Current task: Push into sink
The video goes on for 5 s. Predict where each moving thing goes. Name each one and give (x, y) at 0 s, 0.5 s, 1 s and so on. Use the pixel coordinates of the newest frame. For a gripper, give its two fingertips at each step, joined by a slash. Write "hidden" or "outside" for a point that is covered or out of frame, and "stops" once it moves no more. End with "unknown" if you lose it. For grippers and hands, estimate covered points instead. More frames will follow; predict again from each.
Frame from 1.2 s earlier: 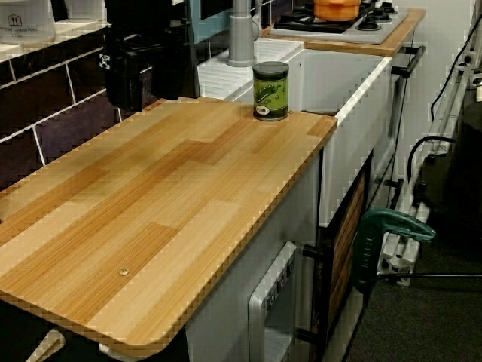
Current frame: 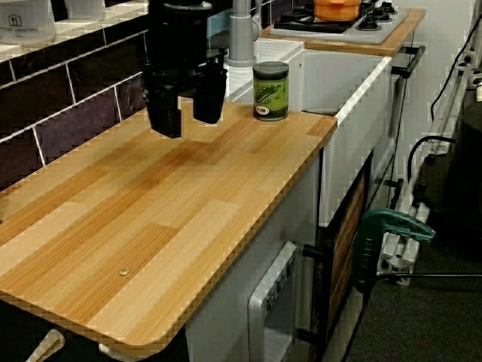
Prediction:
black robot gripper: (170, 135)/(206, 121) (187, 126)/(221, 115) (204, 118)/(236, 109) (217, 112)/(248, 105) (218, 120)/(247, 112) (228, 112)/(257, 104) (245, 95)/(273, 87) (260, 81)/(288, 73) (271, 80)/(298, 73) (275, 79)/(303, 73) (275, 79)/(303, 73)

